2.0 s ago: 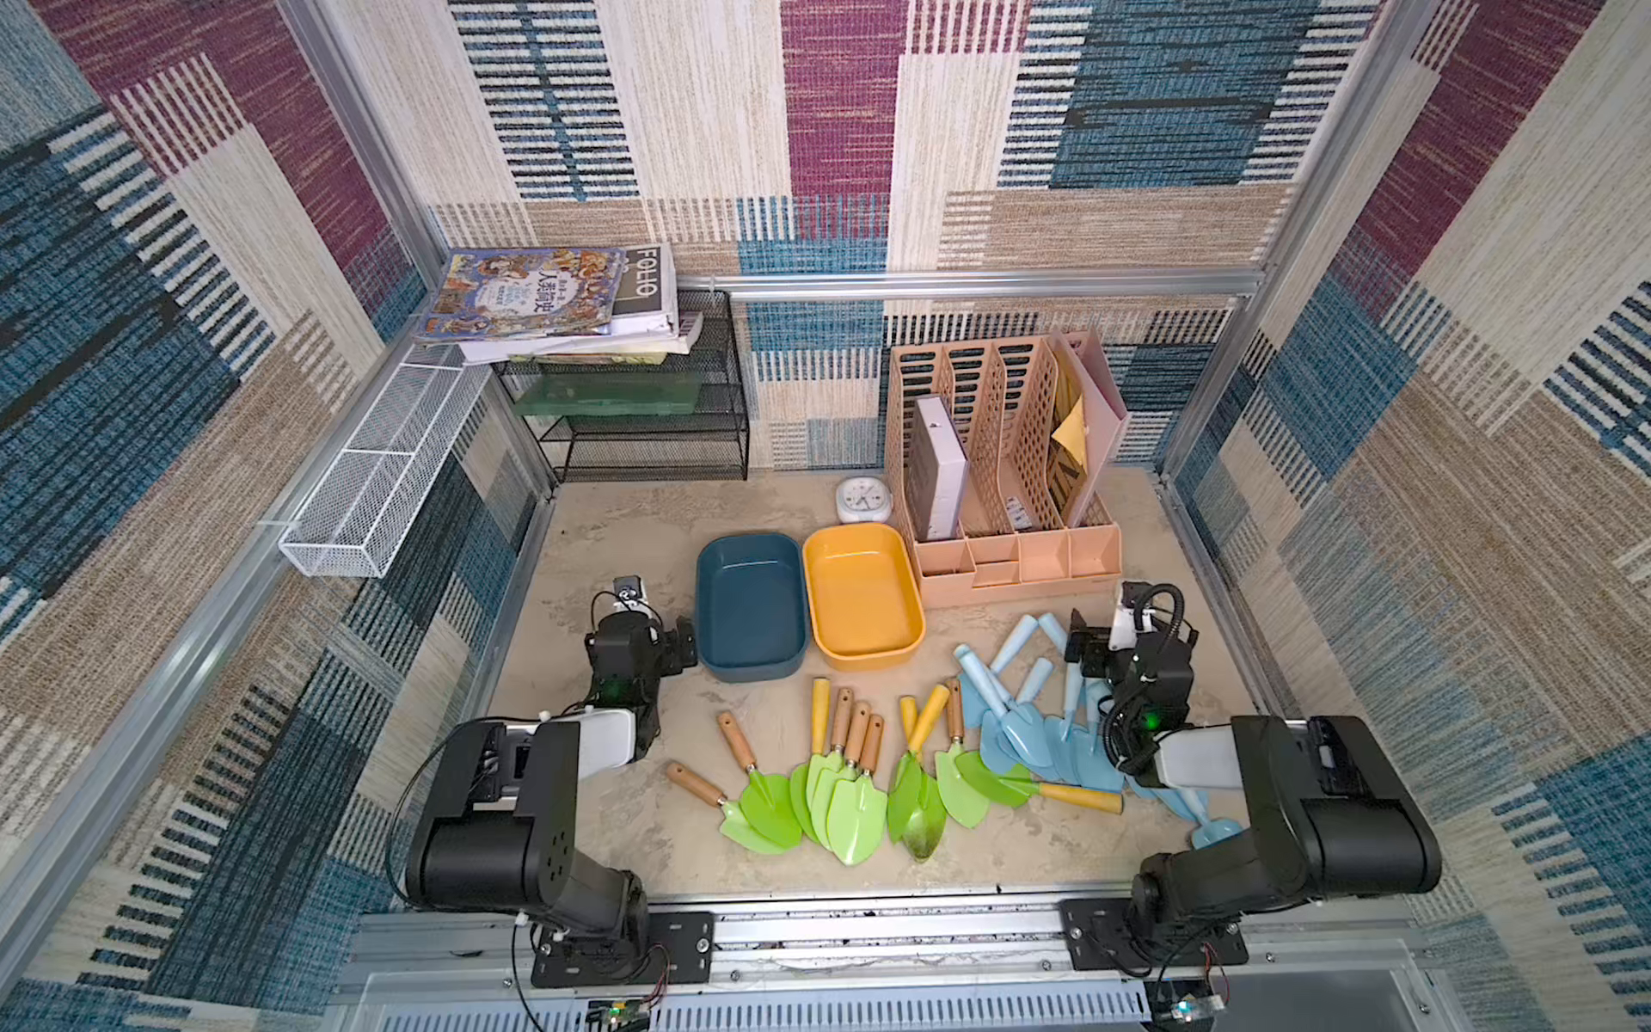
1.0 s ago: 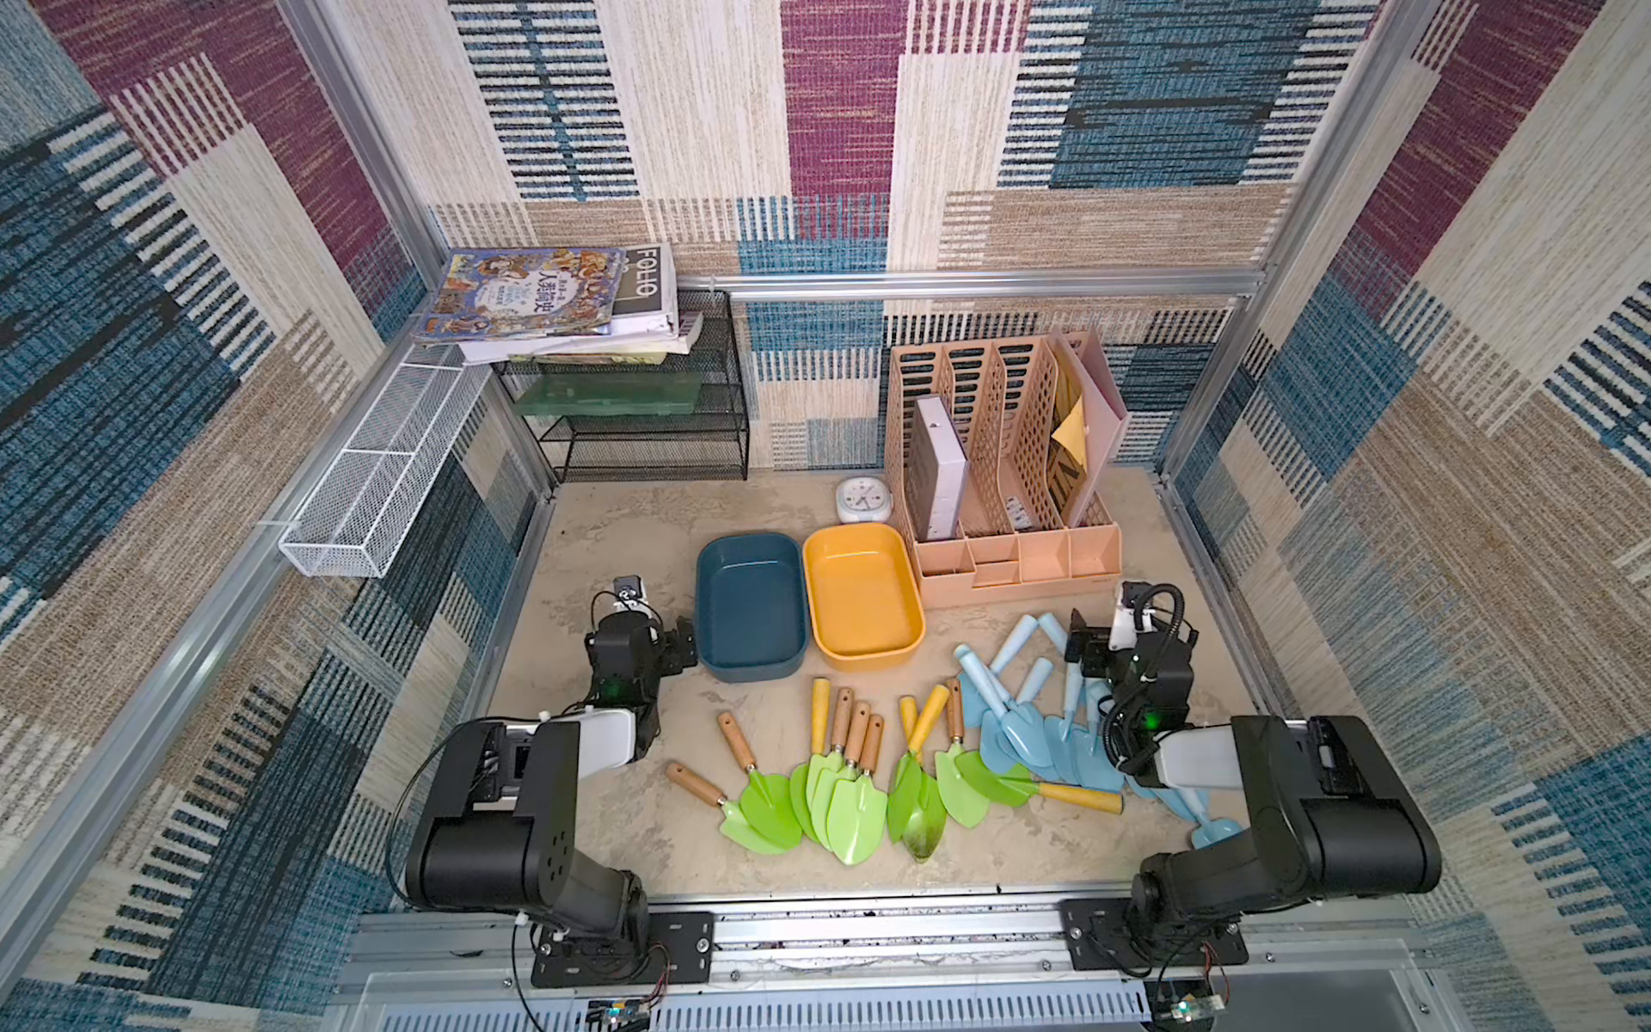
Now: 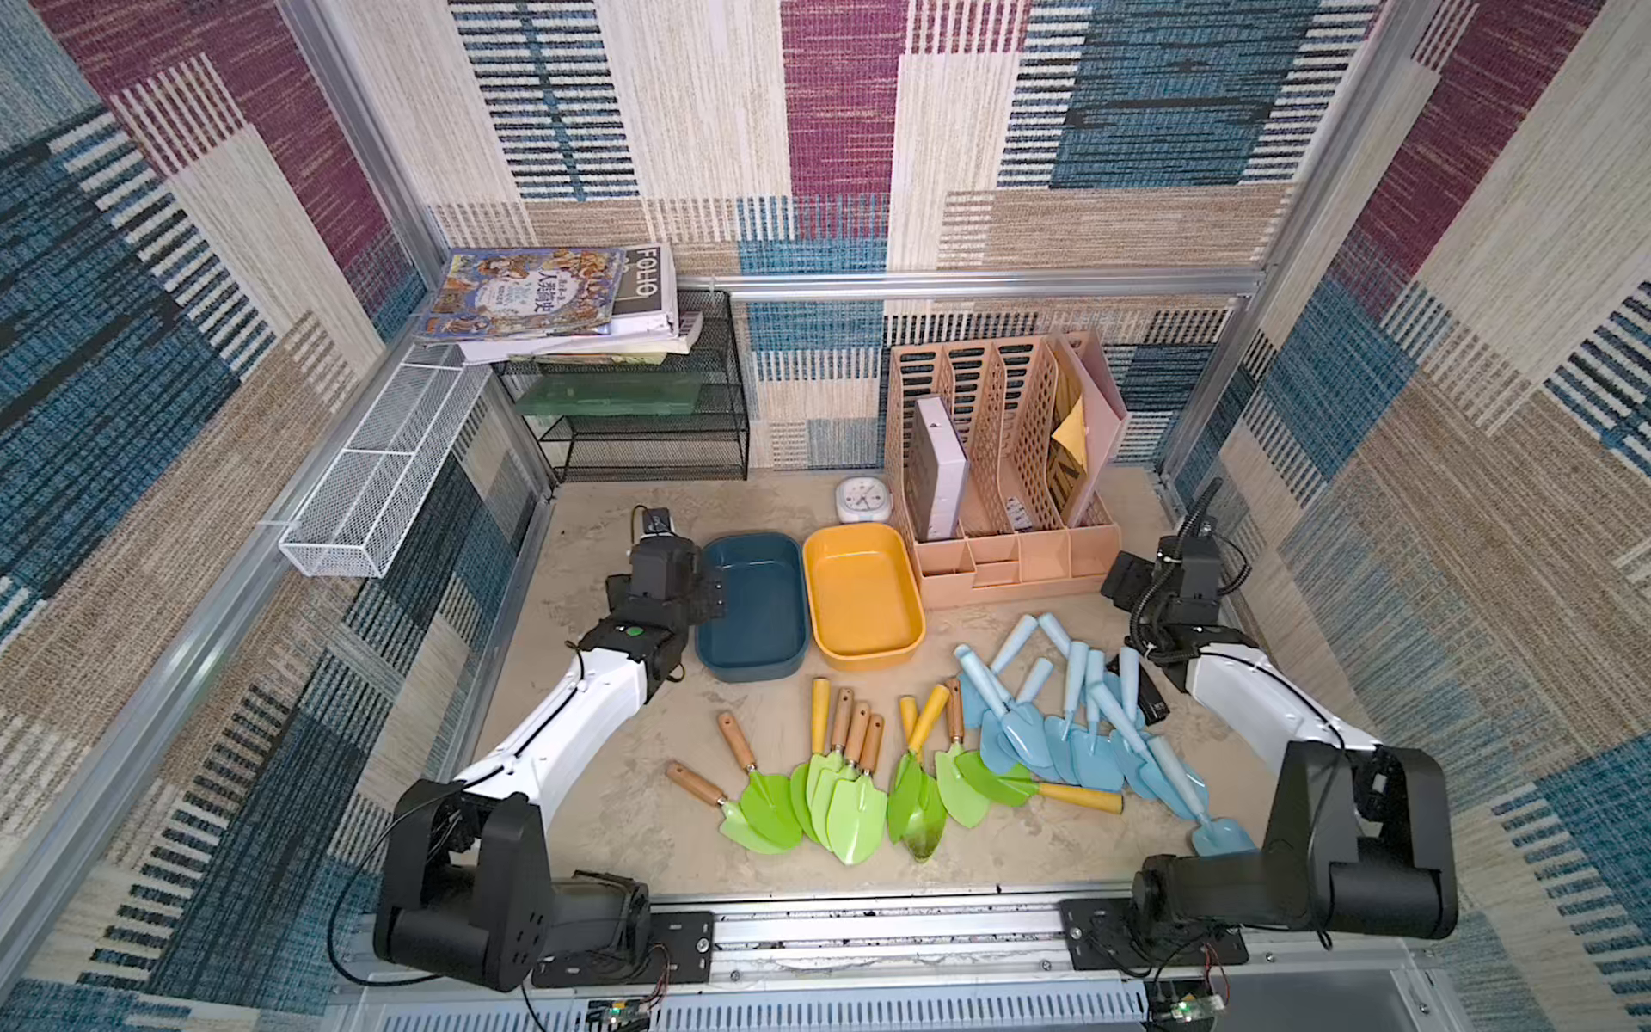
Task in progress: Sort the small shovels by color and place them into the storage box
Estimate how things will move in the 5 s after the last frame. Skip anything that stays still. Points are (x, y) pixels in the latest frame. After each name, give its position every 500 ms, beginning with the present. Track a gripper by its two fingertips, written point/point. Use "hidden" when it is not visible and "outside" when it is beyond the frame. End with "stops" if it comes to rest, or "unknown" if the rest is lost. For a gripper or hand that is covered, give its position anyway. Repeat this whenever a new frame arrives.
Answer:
light blue shovel: (1127, 715) (1127, 715) (1127, 715) (1123, 706) (1120, 704) (1120, 704) (1120, 704) (1120, 704) (1120, 702) (1114, 673) (1045, 622)
light blue shovel: (1202, 810) (1206, 814) (1207, 815) (1162, 801) stops
robot's left gripper: (637, 583)/(706, 576) (684, 580)/(754, 576) (693, 578)/(763, 575) (700, 571)/(769, 568) (710, 573)/(779, 571) (715, 576)/(784, 574) (721, 582)/(789, 579) (712, 595)/(781, 589) stops
robot's right gripper: (1124, 564)/(1184, 588) (1145, 700)/(1208, 741) (1147, 740)/(1198, 787) (1146, 706)/(1167, 728) (1125, 640)/(1155, 664) (1133, 692)/(1171, 717) (1109, 665)/(1141, 683) (1071, 641)/(1104, 654) (1084, 662)/(1111, 673) (1096, 650)/(1109, 655) (1054, 571)/(1068, 575)

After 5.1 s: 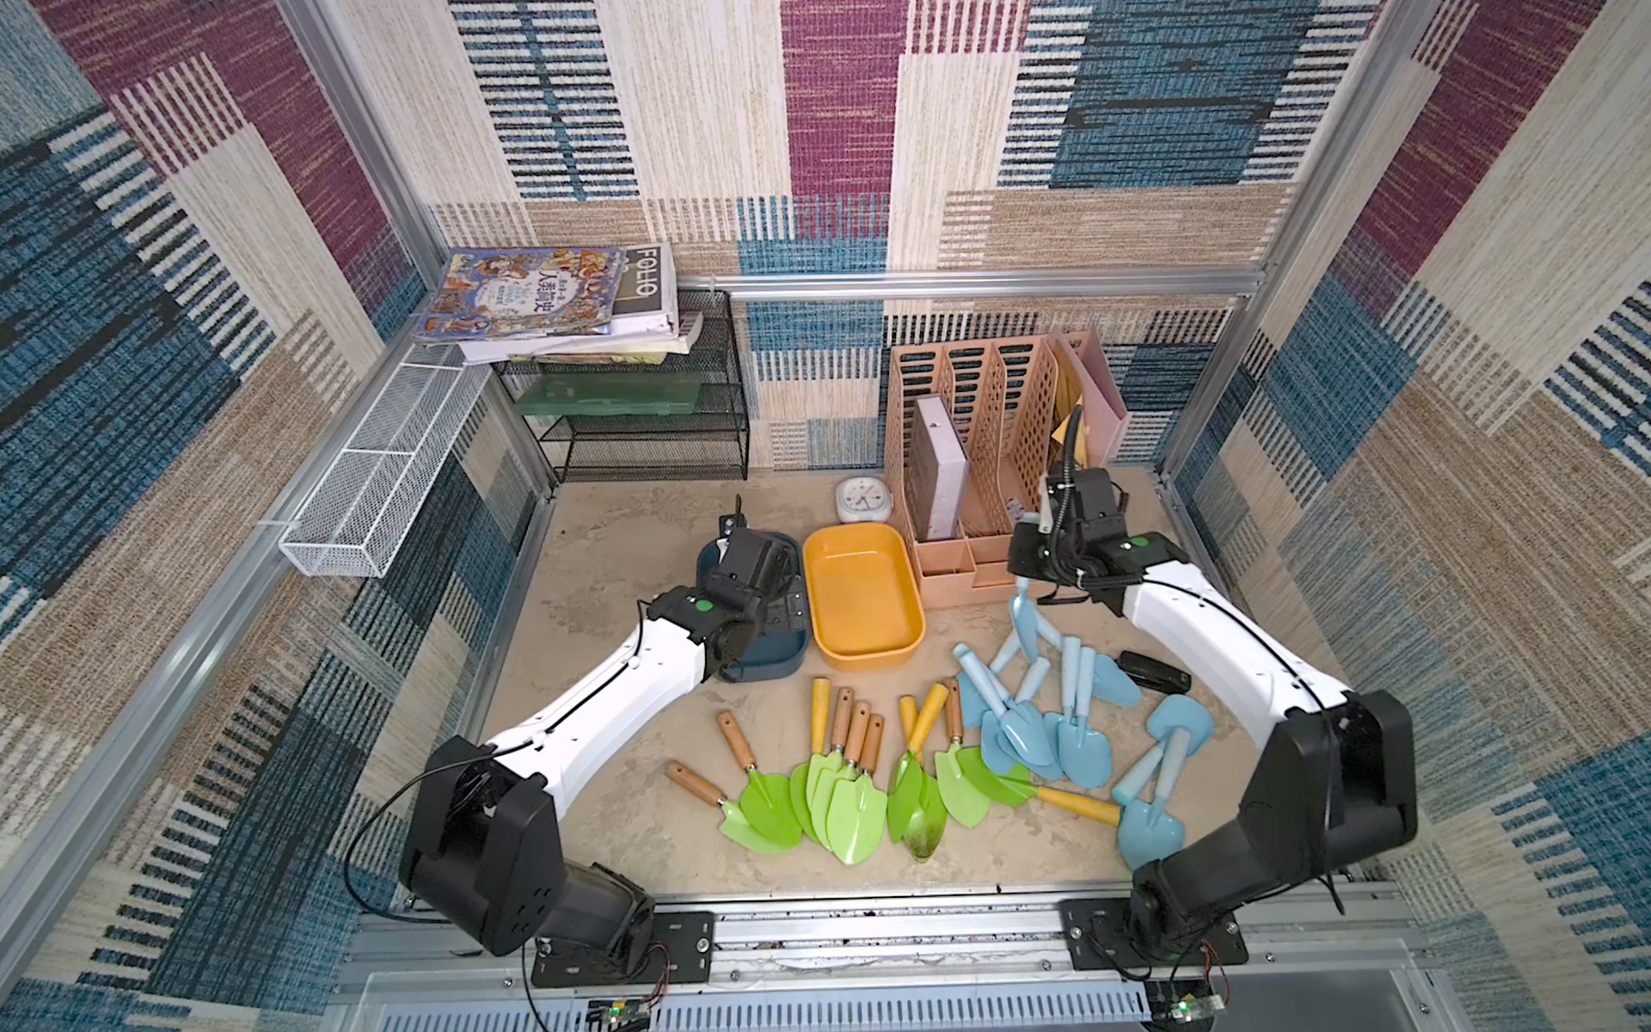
light blue shovel: (1027, 609) (905, 568) (890, 580) (884, 599) stops
green shovel with wooden handle: (758, 782) (758, 782) (758, 782) (758, 782) (758, 782) (758, 782) (752, 781) (747, 779) (742, 775) (759, 661) (769, 607)
robot's left gripper: (719, 606)/(787, 597) (695, 626)/(766, 625) (690, 666)/(761, 660) (690, 705)/(759, 699) (691, 717)/(759, 709) (709, 736)/(761, 732) (724, 745)/(755, 742) (740, 740)/(752, 740) (743, 728)/(756, 727) (753, 572)/(766, 570) (762, 570)/(773, 569)
robot's right gripper: (1012, 546)/(1026, 549) (888, 513)/(900, 514) (862, 551)/(874, 551) (868, 567)/(880, 567) (851, 547)/(877, 545) (866, 540)/(891, 536) (876, 556)/(899, 553) (882, 558)/(904, 555) (899, 559)/(920, 557) (913, 542)/(935, 541) (931, 555)/(954, 554)

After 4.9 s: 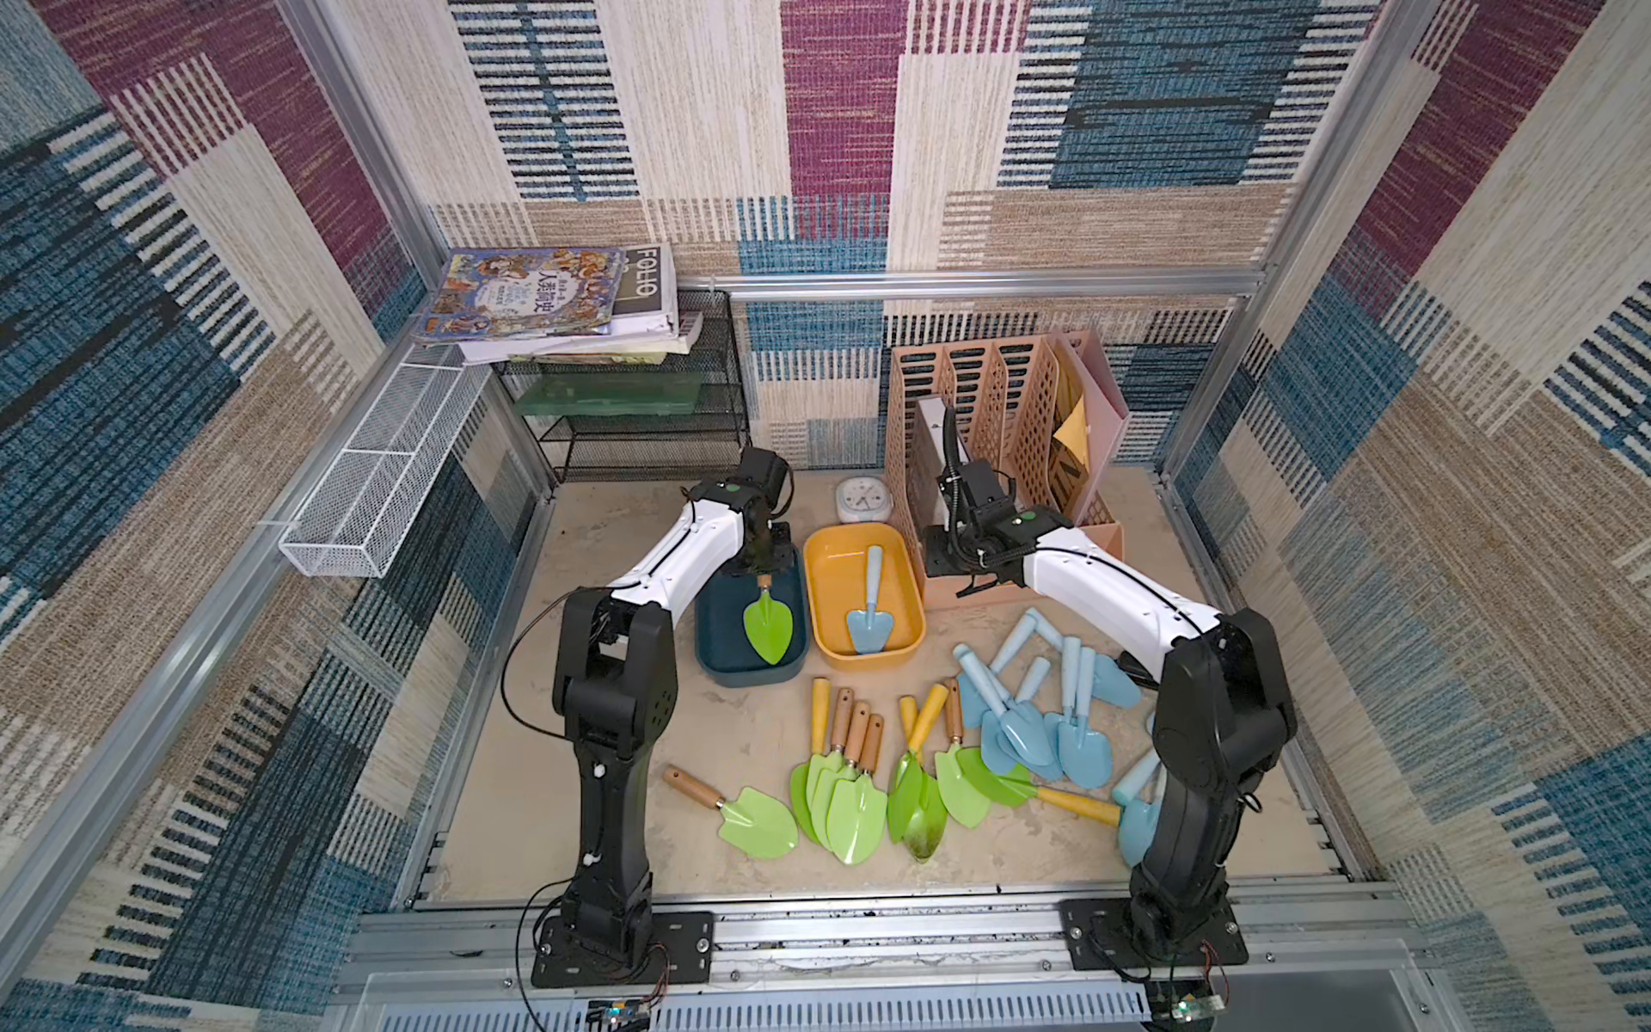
light blue pointed shovel: (1006, 709) (1006, 709) (1006, 709) (1006, 709) (1006, 710) (1007, 717) (998, 735) (990, 722) (961, 644) (884, 577) (860, 603)
robot's left gripper: (760, 567)/(771, 566) (781, 582)/(792, 580) (774, 579)/(799, 575) (765, 583)/(793, 578) (757, 591)/(785, 584) (757, 596)/(785, 588) (759, 596)/(787, 589) (762, 598)/(789, 591) (760, 605)/(788, 598) (742, 626)/(771, 620) (722, 638)/(753, 631)
robot's right gripper: (929, 552)/(951, 552) (936, 563)/(958, 563) (937, 576)/(961, 576) (959, 633)/(986, 630) (966, 667)/(992, 663) (963, 679)/(982, 675) (963, 689)/(983, 686) (963, 667)/(977, 665) (928, 570)/(942, 568) (849, 522)/(861, 519) (832, 560)/(844, 558)

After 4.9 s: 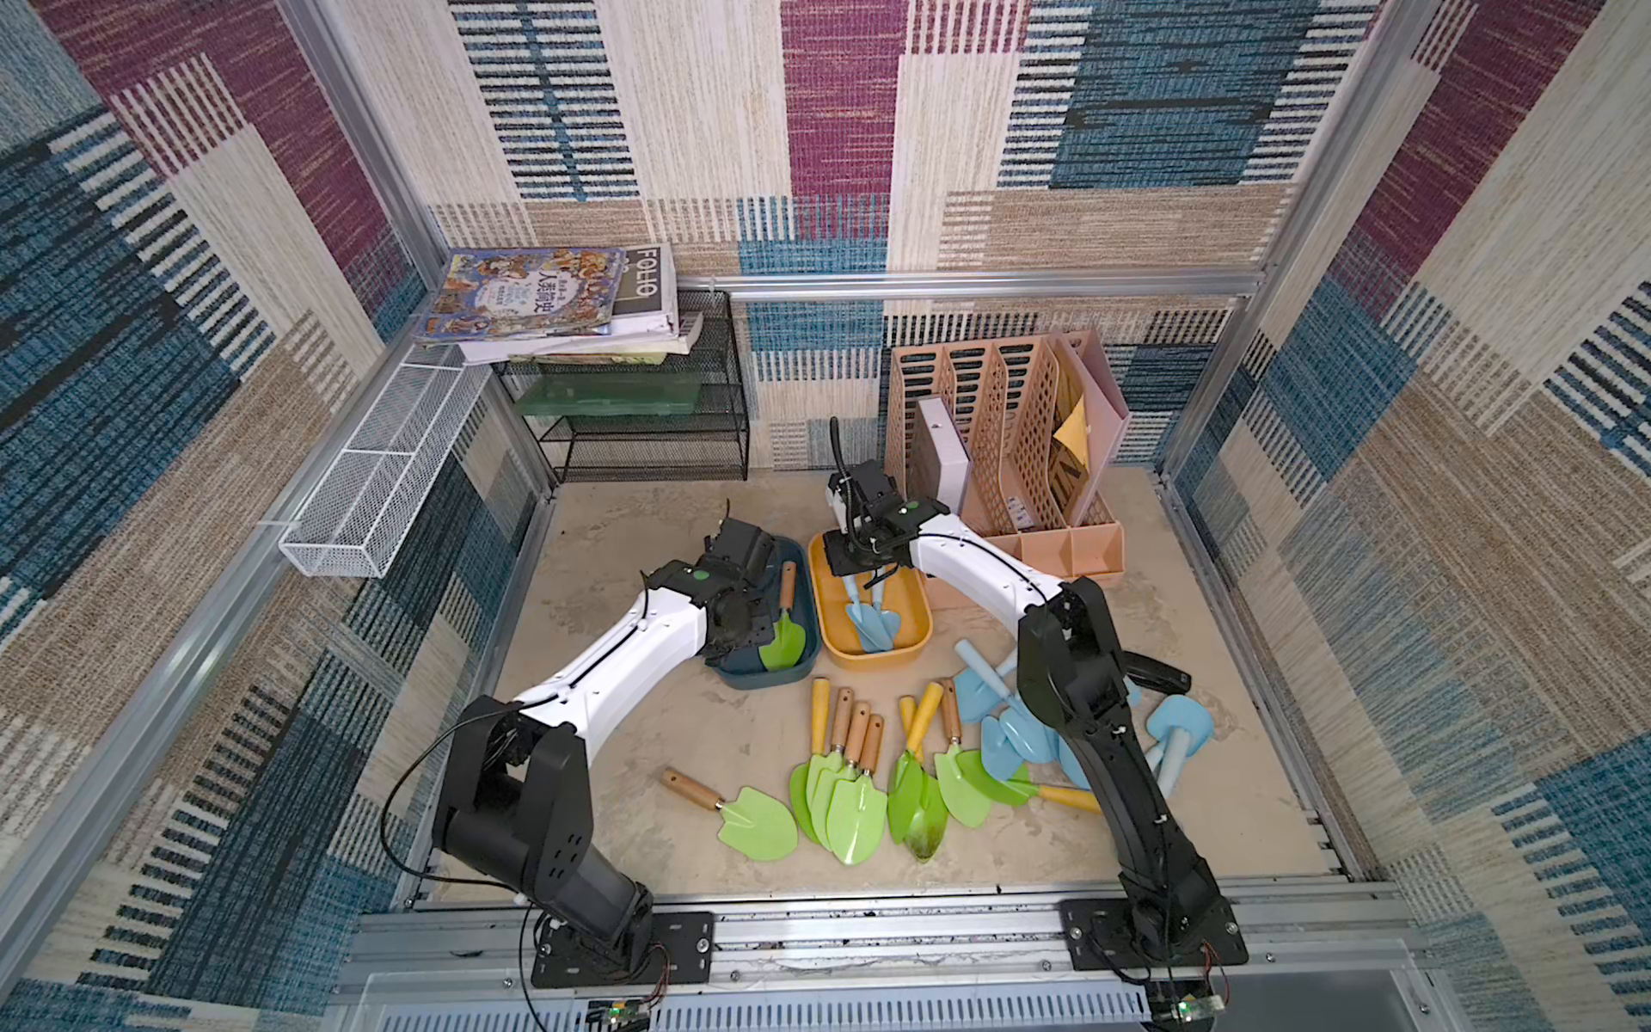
pale green shovel with wooden handle: (733, 813) (733, 813) (733, 813) (733, 813) (733, 813) (724, 825) (718, 777) (722, 633) (752, 603) (765, 612) (766, 622)
robot's left gripper: (725, 635)/(755, 629) (710, 649)/(743, 643) (698, 667)/(736, 659) (680, 754)/(721, 743) (673, 810)/(715, 792) (685, 808)/(714, 792) (700, 748)/(712, 742) (704, 591)/(718, 587) (745, 555)/(758, 554) (759, 590)/(771, 588) (759, 588)/(781, 584)
robot's right gripper: (832, 558)/(844, 556) (843, 562)/(855, 559) (835, 529)/(859, 526) (859, 538)/(886, 532) (865, 561)/(892, 555) (868, 568)/(895, 562) (868, 565)/(894, 559) (887, 541)/(913, 537) (911, 547)/(938, 544) (929, 574)/(956, 572) (936, 590)/(963, 590)

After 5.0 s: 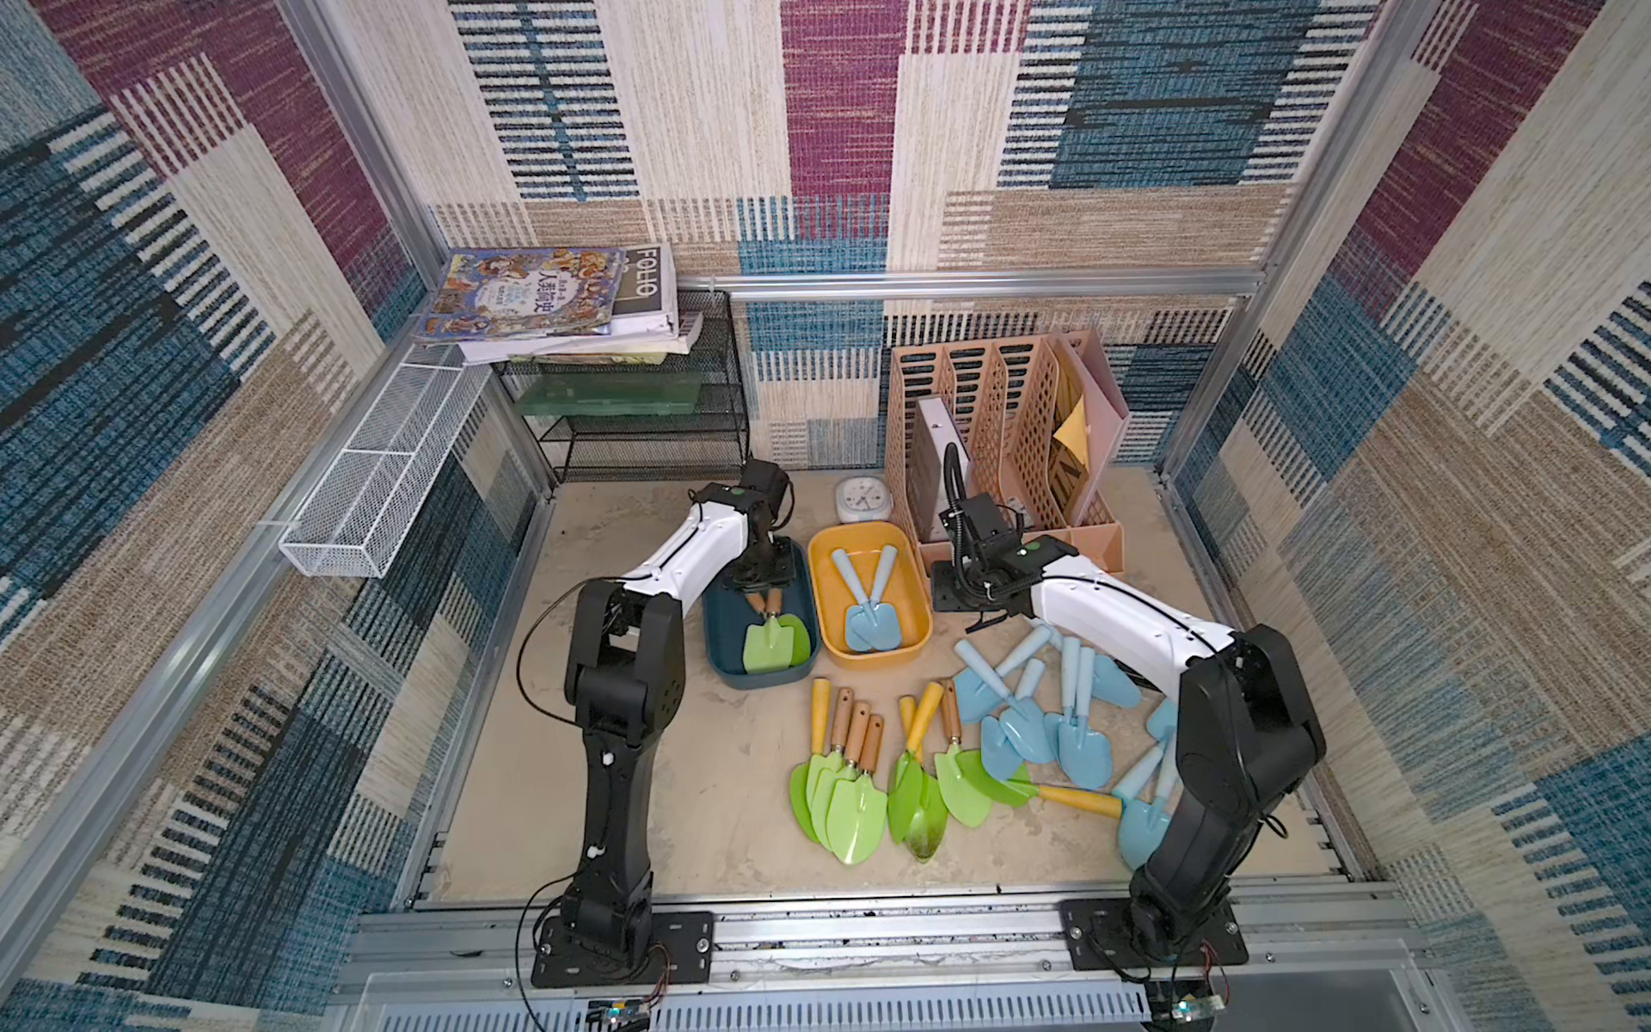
light blue shovel: (1086, 720) (1086, 720) (1086, 720) (1086, 720) (1087, 720) (1089, 718) (1078, 704) (1057, 656) (934, 560) (872, 569) (869, 586)
robot's left gripper: (759, 588)/(781, 584) (752, 598)/(777, 591) (753, 615)/(777, 605) (757, 615)/(781, 606) (762, 615)/(786, 607) (762, 616)/(786, 607) (762, 618)/(785, 610) (762, 619)/(786, 610) (753, 629)/(777, 620) (745, 662)/(771, 653) (762, 667)/(788, 662)
robot's right gripper: (936, 590)/(963, 590) (950, 612)/(979, 612) (964, 665)/(993, 662) (1033, 661)/(1064, 668) (1083, 699)/(1108, 716) (1073, 707)/(1095, 722) (1076, 704)/(1086, 710) (1053, 637)/(1064, 641) (919, 546)/(930, 546) (859, 565)/(868, 564) (864, 583)/(874, 582)

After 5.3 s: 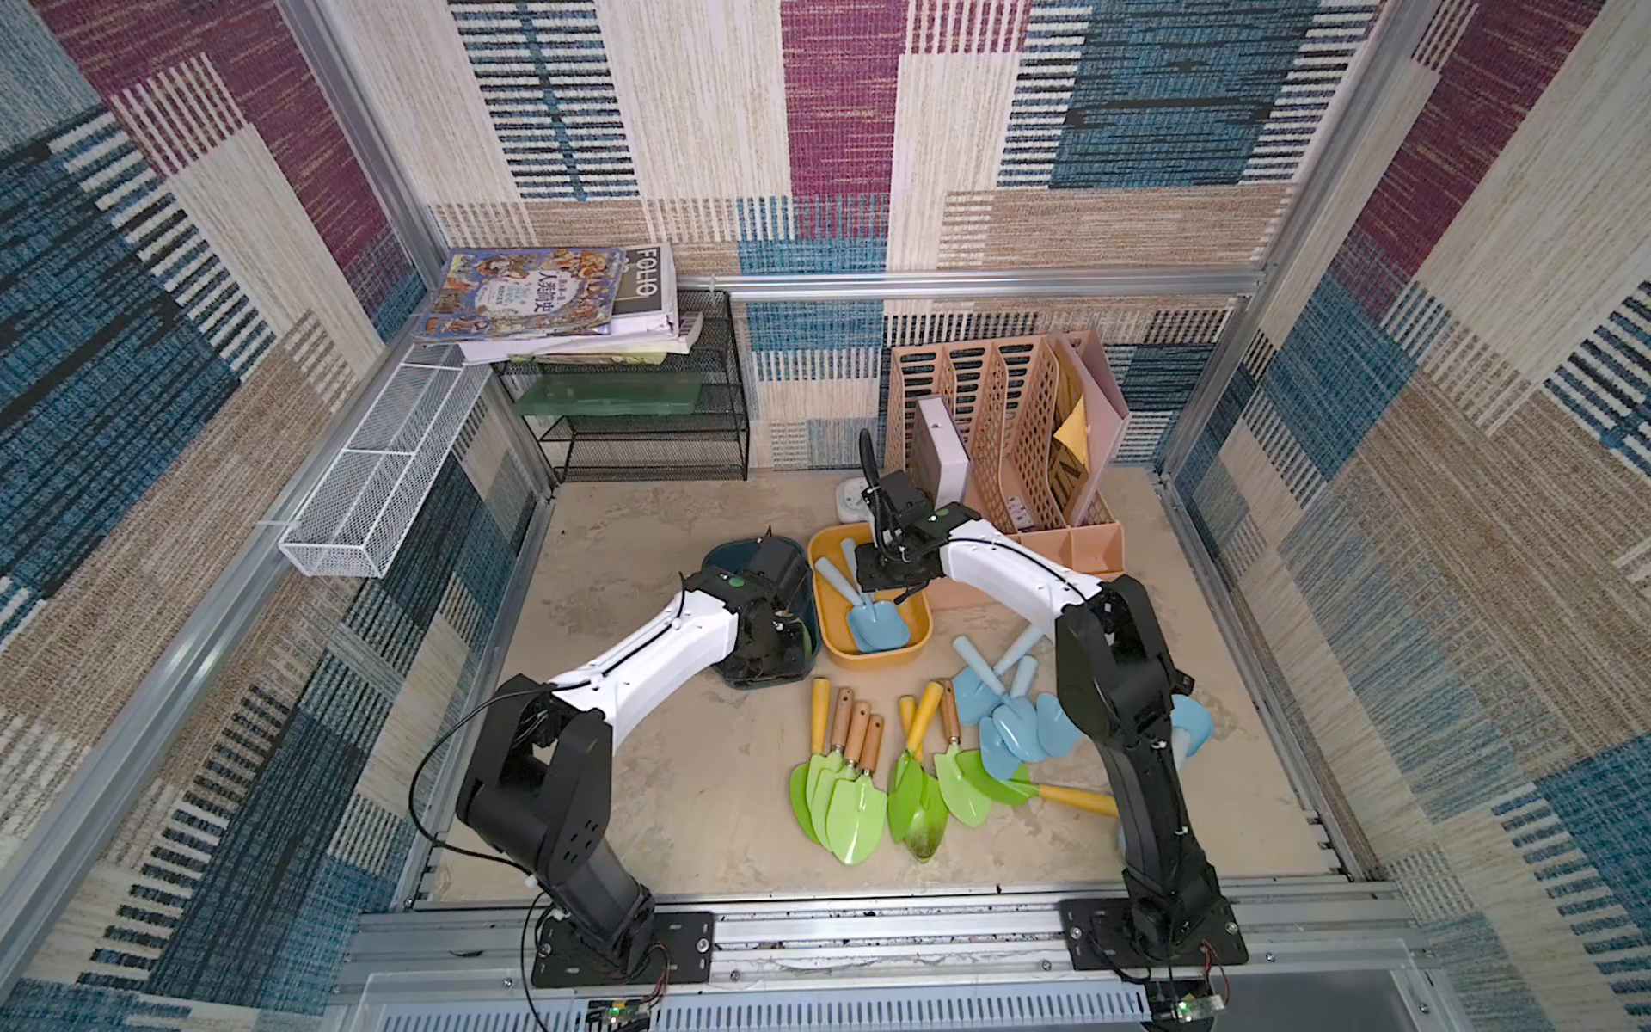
green shovel with yellow handle: (813, 761) (813, 761) (813, 761) (806, 770) (794, 749) (758, 659) (760, 620) (770, 625) stops
robot's left gripper: (766, 677)/(796, 674) (788, 704)/(818, 704) (803, 729)/(829, 731) (813, 732)/(825, 733) (797, 707)/(812, 709) (754, 596)/(769, 597) (748, 563)/(762, 562) (760, 590)/(777, 587) (754, 588)/(780, 583) (760, 627)/(786, 620) (766, 623)/(792, 617)
robot's right gripper: (859, 577)/(886, 573) (896, 552)/(924, 550) (914, 573)/(943, 572) (922, 584)/(951, 583) (924, 584)/(953, 583) (925, 579)/(953, 579) (943, 577)/(972, 577) (959, 591)/(988, 592) (972, 602)/(1000, 604) (1009, 643)/(1039, 649) (1072, 662)/(1100, 677)

